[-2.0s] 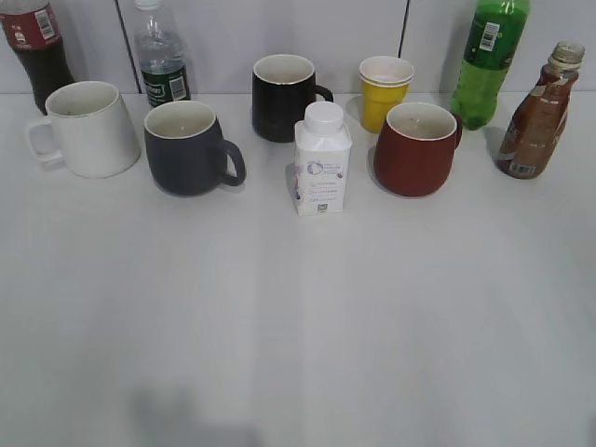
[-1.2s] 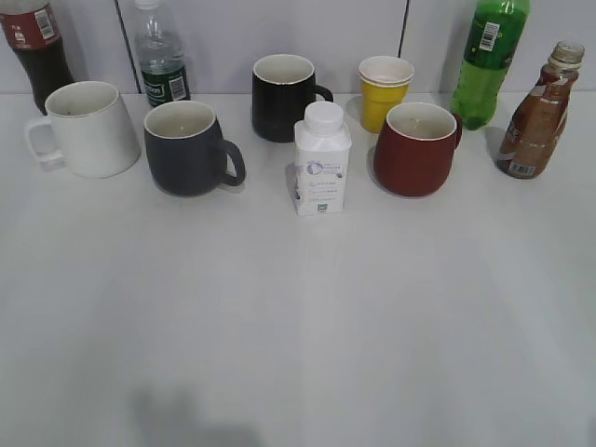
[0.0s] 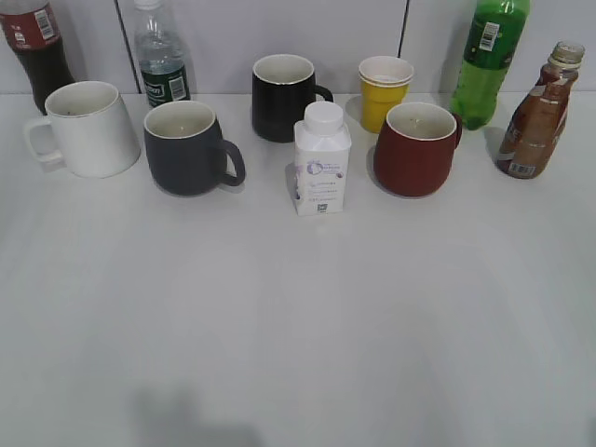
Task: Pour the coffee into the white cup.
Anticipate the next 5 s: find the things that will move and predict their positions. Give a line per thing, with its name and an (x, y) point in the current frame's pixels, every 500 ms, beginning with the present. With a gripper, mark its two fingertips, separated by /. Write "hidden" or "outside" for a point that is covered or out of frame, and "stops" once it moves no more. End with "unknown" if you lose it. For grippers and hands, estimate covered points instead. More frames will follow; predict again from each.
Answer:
white mug: (88, 129) (88, 129) (88, 129) (88, 129) (88, 129) (88, 129) (88, 127) (94, 126) (99, 127) (84, 113) (62, 92)
robot's left gripper: outside outside outside outside outside/(13, 148) (3, 144)/(42, 144) (19, 127)/(55, 126) (46, 111)/(55, 111) (57, 113)/(60, 113) (50, 101)/(54, 101) (15, 75)/(19, 75)

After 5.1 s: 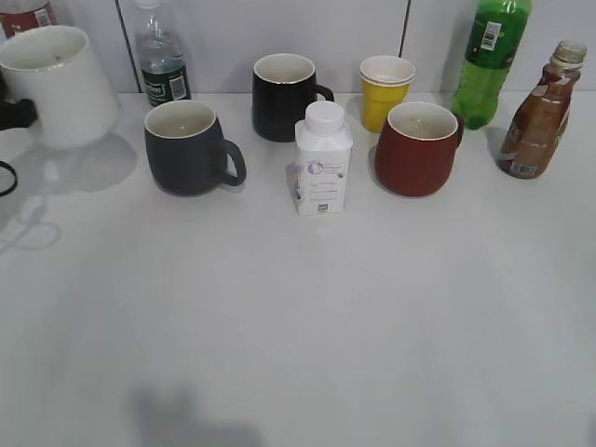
white mug: (57, 88) (59, 88) (102, 118) (153, 141) (170, 152) stops
brown coffee bottle: (538, 115) (538, 115) (538, 115) (538, 115) (538, 115) (539, 114) (539, 114) (540, 113) (541, 112) (541, 109) (554, 88)
robot's left gripper: (5, 66)/(9, 66) (4, 56)/(7, 57) (64, 74)/(67, 75) (134, 101)/(137, 102) (139, 101)/(142, 103) stops
robot's right gripper: outside outside outside outside outside (559, 115)/outside (526, 160)/(580, 161) (516, 139)/(570, 139) (501, 134)/(551, 134) (499, 131)/(538, 130) (499, 130)/(538, 128)

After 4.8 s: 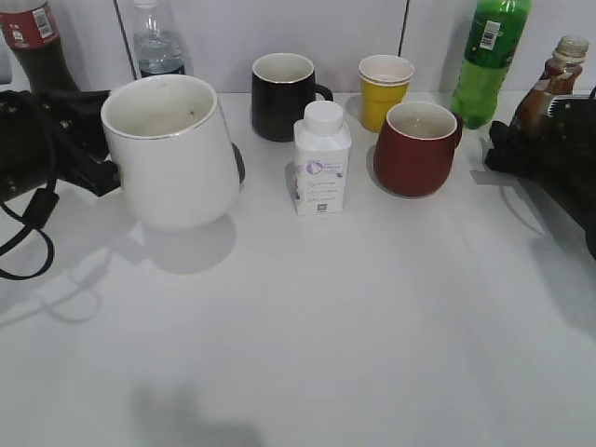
white mug: (170, 152) (170, 150) (197, 170) (236, 199) (235, 198) (235, 201) (237, 219) stops
brown coffee bottle: (541, 108) (568, 66) (523, 11) (391, 30) (354, 50) (333, 64) (323, 72) stops
robot's left gripper: (139, 101)/(142, 103) (139, 101)/(142, 102) (173, 111)/(176, 113) (219, 134)/(222, 137) (214, 137)/(216, 139) (213, 136)/(216, 139) (218, 153)/(220, 156) (219, 156)/(222, 159) (221, 152)/(223, 155) stops
robot's right gripper: (496, 131)/(535, 130) (519, 91)/(562, 89) (464, 34)/(511, 24) (326, 65)/(370, 37) (309, 89)/(345, 39) (316, 95)/(338, 32) (319, 90)/(332, 23) (321, 83)/(328, 16) (323, 80)/(329, 13) (323, 75)/(329, 8) (323, 74)/(328, 7)

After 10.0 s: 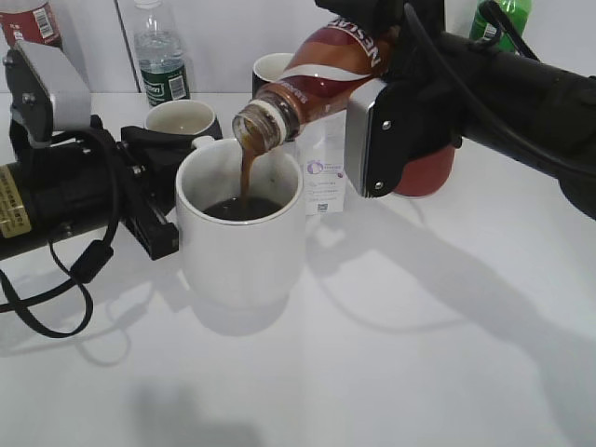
white mug: (239, 223) (239, 223) (239, 223) (239, 223) (239, 223) (238, 213) (234, 196) (202, 154) (113, 101) (26, 84) (29, 110)
brown coffee bottle: (323, 73) (323, 74) (324, 75) (324, 75) (325, 72) (326, 64) (353, 41) (377, 19) (384, 17) stops
robot's left gripper: (222, 149)/(225, 152) (222, 149)/(225, 152) (222, 149)/(225, 153) (222, 149)/(225, 153) (222, 149)/(225, 153) (219, 142)/(222, 146) (215, 130)/(218, 133) (180, 99)/(184, 102) (62, 53)/(66, 54) outside outside
robot's right gripper: (324, 65)/outside (324, 65)/outside (325, 64)/outside (325, 64)/outside (325, 64)/outside (327, 63)/outside (324, 67)/(348, 1) (319, 41)/(366, 21) stops

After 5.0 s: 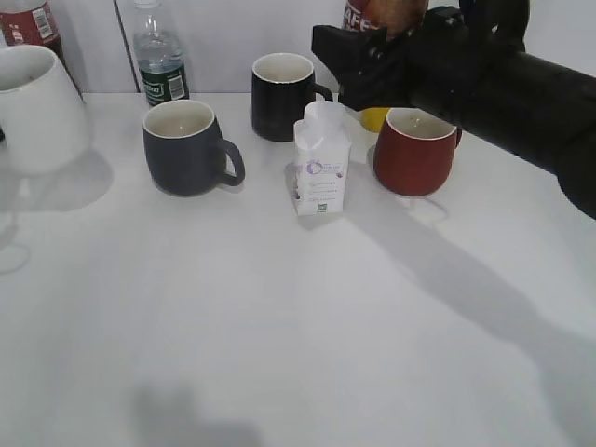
white mug: (27, 109) (51, 118) (61, 123) (72, 128) (83, 132) stops
brown coffee bottle: (384, 17) (384, 17) (384, 17) (384, 17) (384, 17) (384, 17) (391, 14) (425, 6) hidden (592, 37) (580, 73)
robot's left gripper: outside (5, 96)/(9, 97) (31, 103)/(35, 104) (39, 112)/(43, 113) (35, 110)/(48, 111) (27, 114)/(44, 115) (0, 123)/(20, 122) outside/(13, 81) outside stops
robot's right gripper: (319, 39)/(366, 25) (319, 39)/(366, 25) (319, 39)/(366, 25) (319, 39)/(366, 25) (319, 39)/(366, 25) (319, 40)/(366, 24) (321, 43)/(368, 27) (368, 24)/(419, 11) (500, 2)/outside (570, 34)/outside (540, 90)/(587, 90)

